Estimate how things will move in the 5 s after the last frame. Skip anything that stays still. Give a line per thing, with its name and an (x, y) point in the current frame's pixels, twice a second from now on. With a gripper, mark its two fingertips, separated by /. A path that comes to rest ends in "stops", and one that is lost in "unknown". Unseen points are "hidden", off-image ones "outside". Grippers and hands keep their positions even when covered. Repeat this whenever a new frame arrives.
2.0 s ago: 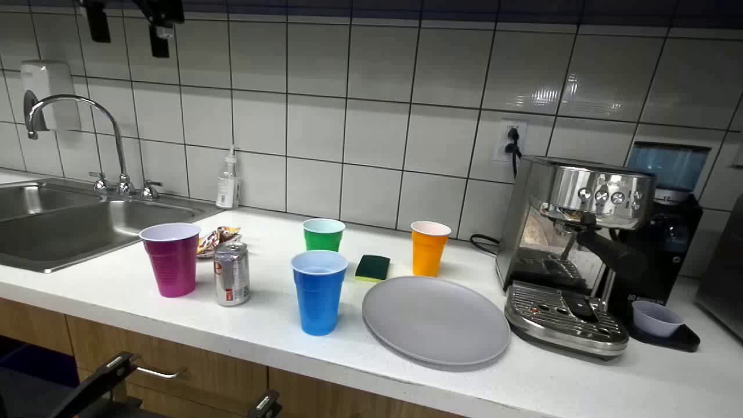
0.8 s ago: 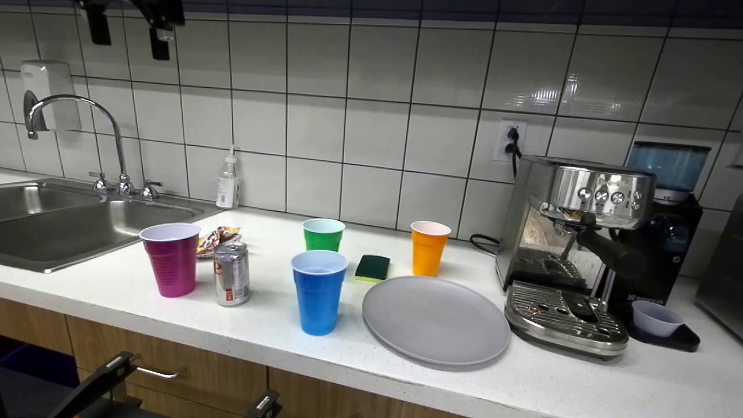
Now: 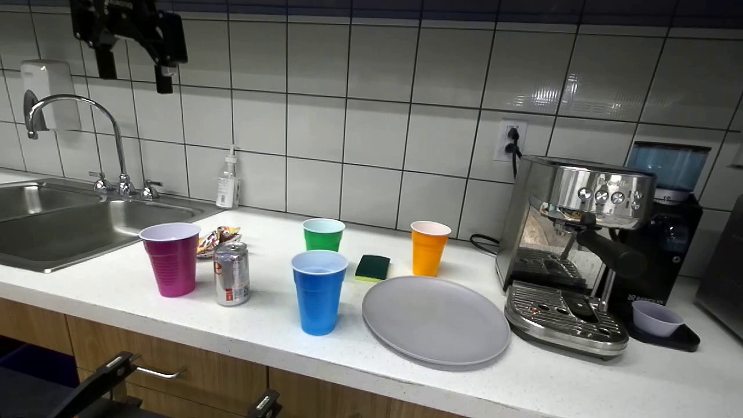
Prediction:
gripper: (166, 93)/(112, 80) (157, 114)/(103, 102) (153, 135)/(100, 124) (149, 167)/(97, 156) (153, 187)/(101, 179) (155, 195)/(104, 189) (152, 198)/(99, 192) (150, 208)/(97, 203) (150, 215)/(96, 209) (150, 215)/(97, 210) (158, 223)/(107, 217)

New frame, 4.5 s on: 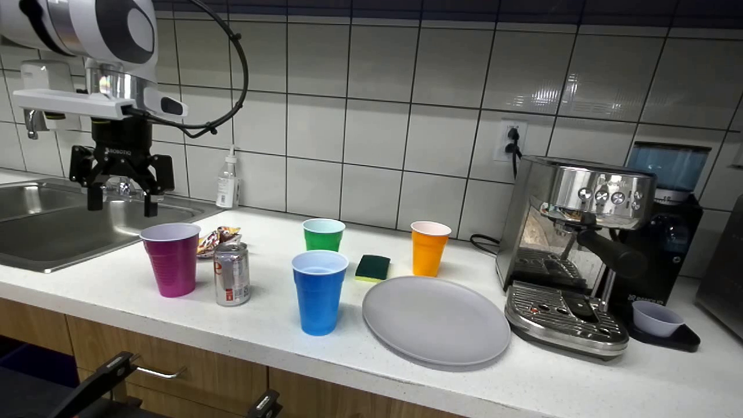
magenta plastic cup: (172, 259) (172, 259) (172, 259) (171, 259) (171, 259) (171, 247) (172, 230) (176, 209) (199, 186) (231, 176) (264, 171)
gripper: (150, 215)/(97, 210) (158, 224)/(107, 218) (167, 235)/(117, 230) (157, 240)/(132, 238) (148, 239)/(145, 239) (148, 237)/(145, 237) (149, 217)/(146, 217) (156, 189)/(153, 189) (178, 167)/(175, 167) (213, 158)/(211, 158) (245, 153)/(243, 153)

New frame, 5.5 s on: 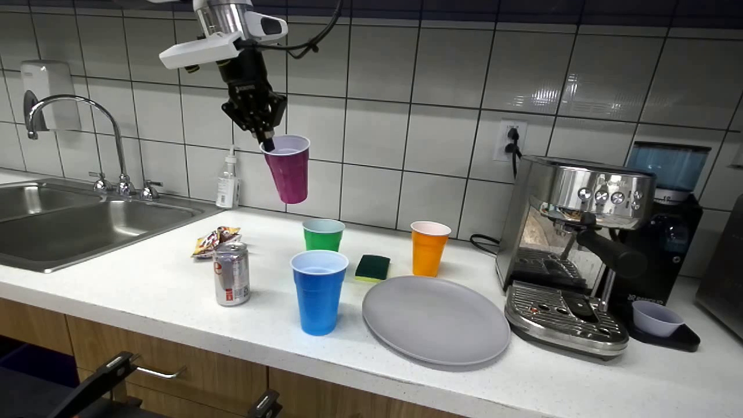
magenta plastic cup: (288, 168) (305, 173) (314, 181) (319, 189) (319, 200) (318, 208) (320, 217) (322, 226) (323, 232) stops
gripper: (270, 151)/(268, 151) (288, 155)/(286, 156) (298, 164)/(296, 164) (304, 172)/(302, 172) (303, 183)/(301, 184) (302, 192)/(300, 192) (304, 200)/(302, 200) (306, 209)/(304, 209) (309, 217)/(307, 218) stops

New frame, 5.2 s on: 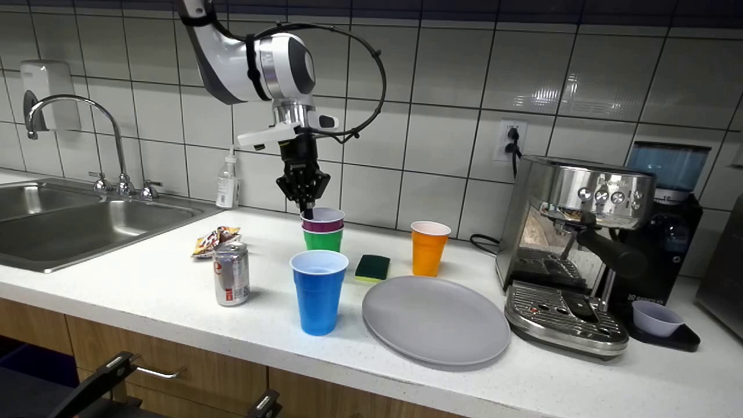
gripper: (309, 221)/(307, 221) (317, 219)/(299, 219) (324, 207)/(290, 208) (323, 193)/(287, 193) (327, 197)/(288, 196) (338, 202)/(296, 201) (333, 202)/(286, 200) (325, 207)/(275, 204) (325, 208)/(275, 205) (342, 217)/(292, 213) (363, 235)/(313, 229)

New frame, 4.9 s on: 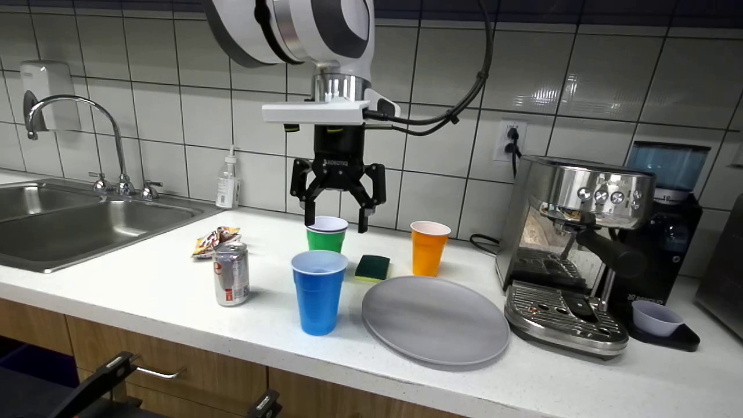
gripper: (362, 233)/(311, 227) (368, 247)/(320, 241) (370, 258)/(321, 253) (371, 257)/(323, 253) (370, 256)/(322, 253) (369, 253)/(318, 251) (368, 256)/(316, 254) (368, 267)/(315, 265) (371, 276)/(317, 276) (370, 285)/(318, 285) (358, 291)/(332, 291)

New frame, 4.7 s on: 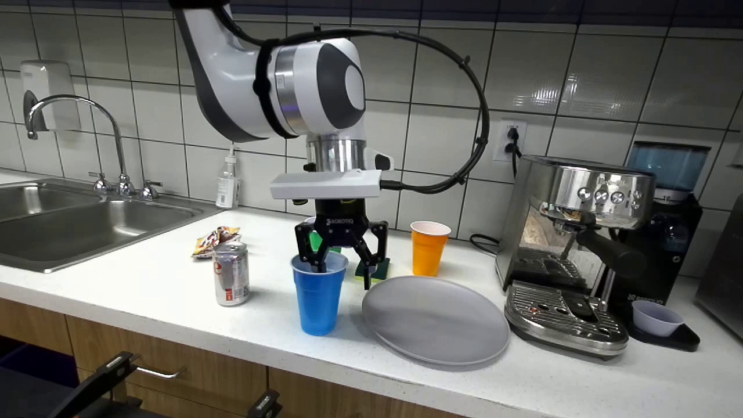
blue plastic cup: (319, 291) (319, 292) (322, 294) (324, 284) (323, 254) (319, 230) (314, 207) (315, 193) (319, 186) stops
gripper: (366, 288)/(323, 288) (351, 292)/(340, 292) (347, 291)/(344, 291) (347, 278)/(344, 278) (348, 250)/(345, 250) (343, 229)/(340, 228) (338, 207)/(335, 207) (339, 193)/(336, 192) (343, 184)/(340, 184) stops

